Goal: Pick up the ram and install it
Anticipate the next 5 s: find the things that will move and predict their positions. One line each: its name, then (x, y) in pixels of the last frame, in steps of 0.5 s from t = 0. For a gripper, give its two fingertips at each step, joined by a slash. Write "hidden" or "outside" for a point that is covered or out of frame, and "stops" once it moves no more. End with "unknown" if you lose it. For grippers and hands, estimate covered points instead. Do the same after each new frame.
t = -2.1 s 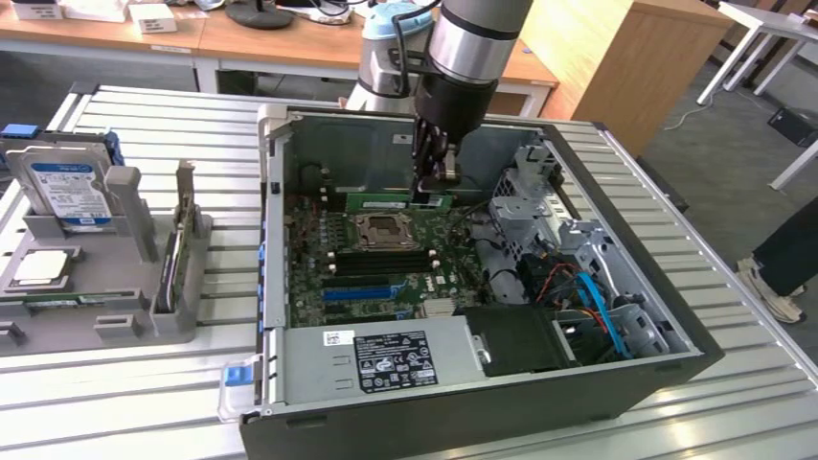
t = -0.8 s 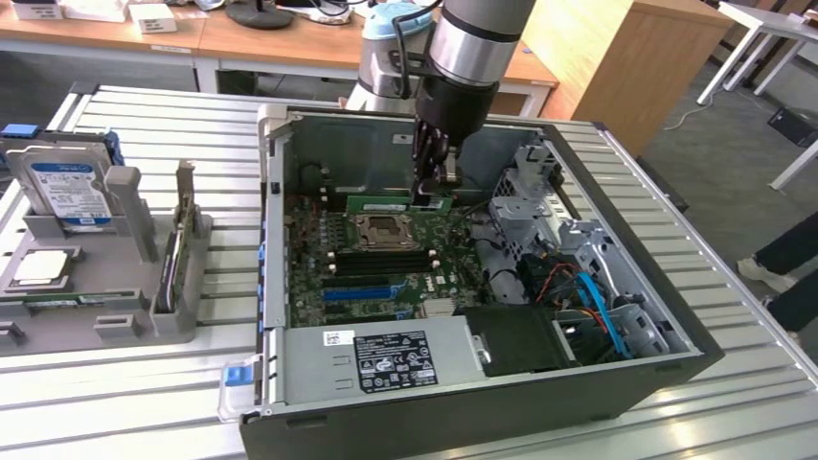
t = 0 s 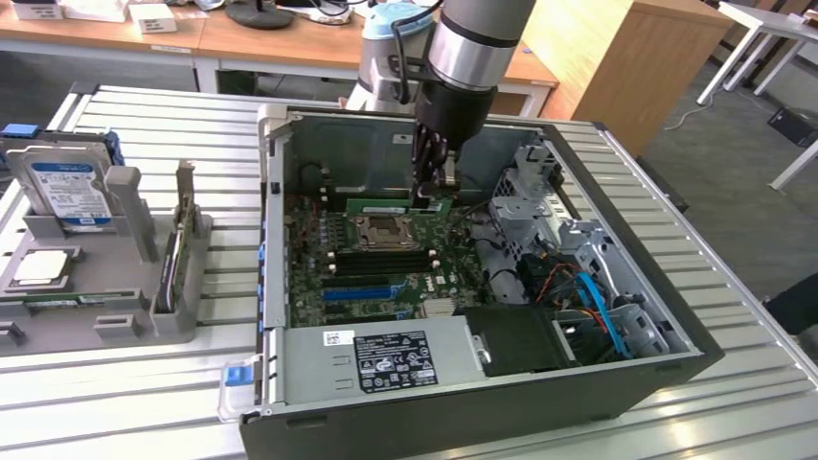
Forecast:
green RAM stick: (399, 208) (398, 211) (397, 214) (397, 218) (397, 221) (397, 225) (397, 229) (397, 231) stops
black robot gripper: (421, 208)/(421, 203) (420, 211)/(420, 206) (419, 214)/(419, 209) (417, 218)/(417, 213) (416, 221)/(416, 216) (415, 224)/(415, 219) (413, 227)/(413, 222) (413, 229)/(413, 224) (413, 232)/(413, 227) stops

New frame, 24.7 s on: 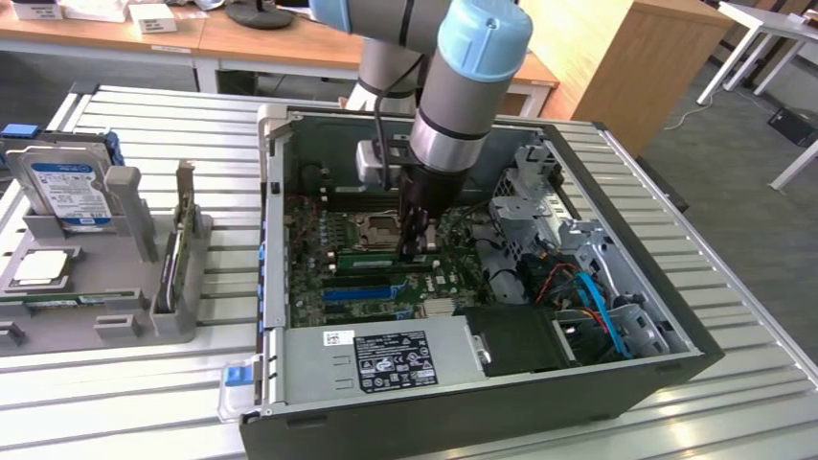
black robot gripper: (405, 262)/(405, 257) (405, 263)/(405, 258) (405, 265)/(405, 257) (405, 267)/(404, 255) (405, 266)/(404, 253) (407, 261)/(406, 247) (409, 256)/(408, 241) (411, 250)/(410, 236) (412, 246)/(410, 232) stops

